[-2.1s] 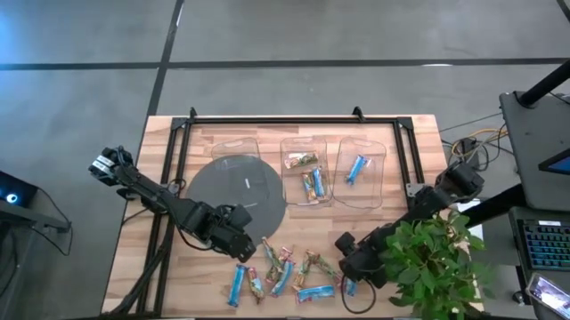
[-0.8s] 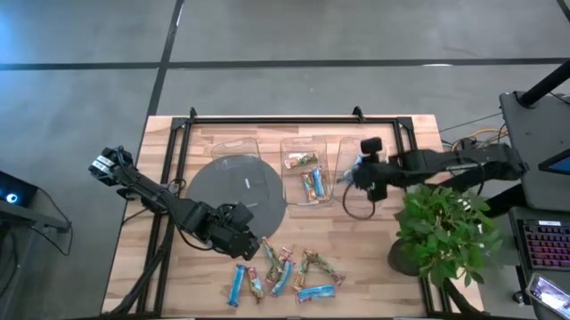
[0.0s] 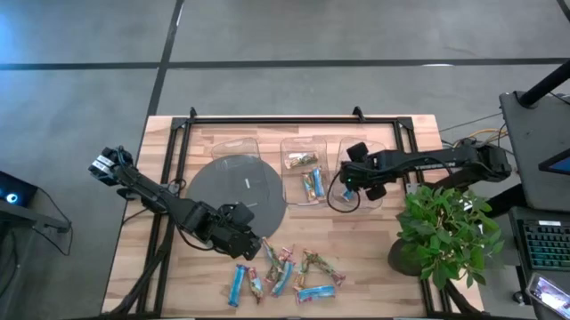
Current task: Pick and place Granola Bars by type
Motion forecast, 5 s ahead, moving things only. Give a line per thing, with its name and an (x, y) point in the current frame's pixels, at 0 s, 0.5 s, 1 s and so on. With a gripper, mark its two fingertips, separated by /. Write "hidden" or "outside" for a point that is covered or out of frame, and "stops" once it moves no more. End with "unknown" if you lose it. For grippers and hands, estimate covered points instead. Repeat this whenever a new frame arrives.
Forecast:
blue granola bar: (237, 285) (237, 285) (237, 285) (237, 285) (244, 270) (255, 243) (266, 217) (271, 211) (274, 205) stops
robot's left gripper: (253, 232)/(259, 238) (226, 260)/(234, 265) (228, 285)/(236, 289) (233, 289)/(241, 292) (233, 291)/(235, 292) (255, 256)/(255, 257) (271, 217)/(271, 218) (282, 207)/(282, 207) (280, 202)/(280, 202) (281, 201)/(281, 201) (282, 202)/(284, 206)
robot's right gripper: (361, 175)/(356, 165) (348, 177)/(350, 163) (342, 176)/(347, 162) (342, 176)/(347, 163) (342, 177)/(346, 164) (327, 194)/(329, 183) (302, 197)/(306, 190) (284, 196)/(289, 189) (282, 202)/(287, 195) stops

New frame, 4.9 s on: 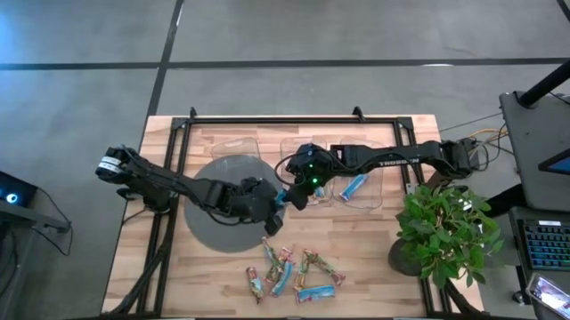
blue granola bar: (276, 202) (278, 202) hidden hidden hidden hidden hidden hidden hidden hidden (370, 182)
green and blue granola bar: (256, 285) (256, 285) (256, 285) (256, 285) (256, 285) (256, 285) (256, 285) (256, 275) (241, 208) (232, 169) (237, 167)
robot's left gripper: (282, 202)/(283, 204) (276, 199)/(281, 206) (264, 212)/(269, 218) (262, 213)/(267, 220) (254, 227)/(259, 233) (237, 266)/(245, 267) (251, 284)/(259, 284) (254, 270)/(258, 270) (239, 206)/(240, 205) (227, 165)/(234, 166) (241, 211)/(245, 215)
robot's right gripper: (284, 199)/(284, 198) (289, 196)/(290, 195) (327, 164)/(328, 164) (369, 154)/(370, 153) (355, 172)/(358, 163) (349, 185)/(355, 173) (348, 183)/(355, 170) (347, 180)/(353, 168) (346, 179)/(352, 168) (346, 183)/(352, 172) (332, 213)/(335, 200)

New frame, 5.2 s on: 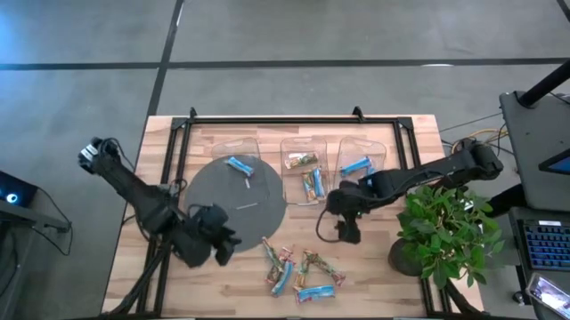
green and blue granola bar: (326, 268) (326, 268) (327, 265) (328, 262) hidden hidden hidden (228, 184) stops
potted green plant: (444, 236) (436, 249) (430, 260) (431, 255) (437, 237) (437, 238) (437, 238) (438, 239) (440, 243) (442, 247) (444, 242)
robot's left gripper: (236, 234)/(240, 240) (235, 249)/(239, 255) (234, 251)/(238, 258) (232, 253)/(236, 261) (231, 255)/(234, 263) (232, 255)/(236, 262) (233, 255)/(237, 261) (241, 250)/(244, 257) (261, 247)/(260, 256) (276, 237)/(274, 246) (276, 241)/(275, 250)
robot's right gripper: (335, 228)/(336, 215) (332, 263)/(332, 250) (324, 269)/(328, 257) (325, 261)/(326, 258) (282, 207)/(283, 206) (242, 175)/(245, 173) (244, 167)/(251, 158) (281, 191)/(284, 176) (310, 218)/(313, 203) (323, 226)/(326, 211) (335, 211)/(341, 197)

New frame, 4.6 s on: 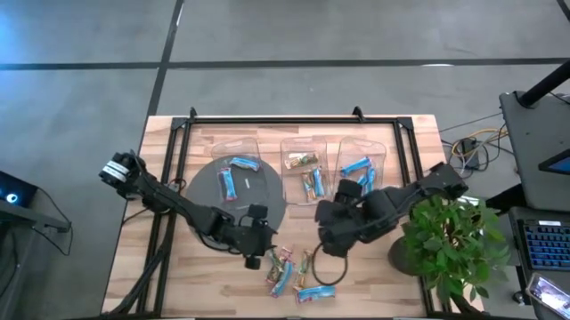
green and blue granola bar: (272, 255) (272, 255) (272, 255) (273, 255) (279, 254) (288, 239) (299, 192) (304, 162) (298, 178) (293, 181) (293, 181)
potted green plant: (443, 248) (444, 242) (444, 242) (444, 242) (444, 242) (444, 240) stops
robot's left gripper: (278, 236)/(278, 245) (275, 247)/(272, 256) (277, 255)/(273, 265) (277, 250)/(270, 263) (277, 245)/(272, 256) (279, 245)/(278, 248) (302, 180)/(304, 182) (303, 162)/(306, 161) (309, 176)/(313, 177) (275, 240)/(277, 246) (275, 248)/(278, 253)
robot's right gripper: (326, 223)/(330, 208) (336, 210)/(342, 196) (337, 213)/(342, 199) (337, 212)/(342, 199) (337, 211)/(342, 197) (338, 200)/(343, 186) (354, 161)/(364, 150) (356, 159)/(366, 147) (356, 155)/(366, 144) (344, 167)/(353, 155) (334, 178)/(341, 167)

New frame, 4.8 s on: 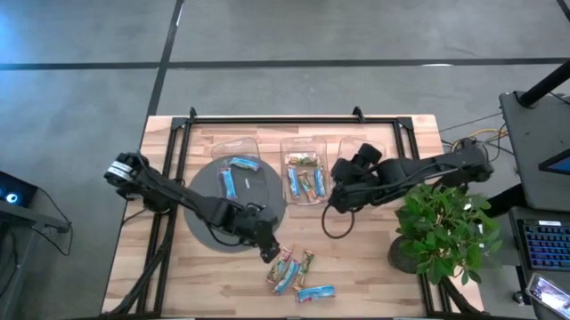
green and pink granola bar: (280, 265) (280, 265) (280, 265) (275, 250) (268, 224) (260, 199) (253, 180) stops
robot's left gripper: (276, 239)/(279, 244) (271, 247)/(277, 256) (274, 254)/(281, 262) (279, 261)/(286, 270) (275, 253)/(279, 258) (284, 225)/(285, 225) (243, 173)/(244, 173) (247, 169)/(249, 165) (263, 196)/(268, 203) (279, 243)/(286, 251) (283, 272)/(291, 279)
robot's right gripper: (336, 176)/(344, 164) (334, 177)/(342, 166) (333, 177)/(343, 167) (333, 177)/(343, 167) (334, 178)/(344, 168) (334, 173)/(344, 164) (335, 166)/(346, 157) (334, 166)/(345, 158) (330, 179)/(339, 168) (331, 186)/(339, 176) (332, 185)/(338, 174)

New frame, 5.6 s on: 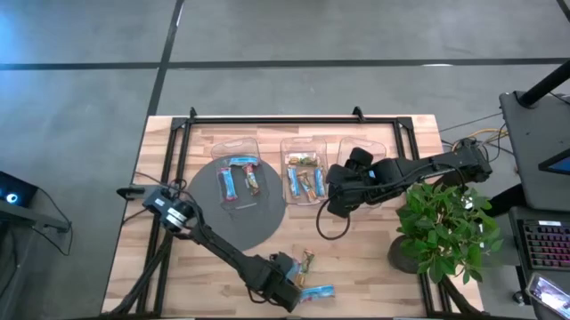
blue granola bar: (288, 276) (293, 260) (243, 186) (242, 174) (249, 179) stops
potted green plant: (444, 236) (444, 236) (444, 236) (444, 238) (436, 247) (425, 260) (415, 265) (415, 259) (424, 251) (429, 243) (434, 236)
robot's left gripper: (278, 281)/(286, 287) (286, 269)/(287, 269) (239, 189)/(241, 189) (240, 175)/(244, 174) (234, 170)/(239, 171) (237, 195)/(239, 198) (237, 201)/(238, 205) (236, 202)/(237, 207) (236, 202)/(237, 207) (249, 216)/(251, 220) (271, 250)/(274, 255)
robot's right gripper: (332, 185)/(338, 173) (333, 174)/(340, 161) (343, 160)/(353, 150) (335, 191)/(342, 179) (328, 259)/(323, 246) (314, 267)/(303, 260) (309, 267)/(301, 261) (306, 256)/(305, 254) (292, 212)/(292, 212) (302, 158)/(305, 156) (313, 190)/(316, 177)

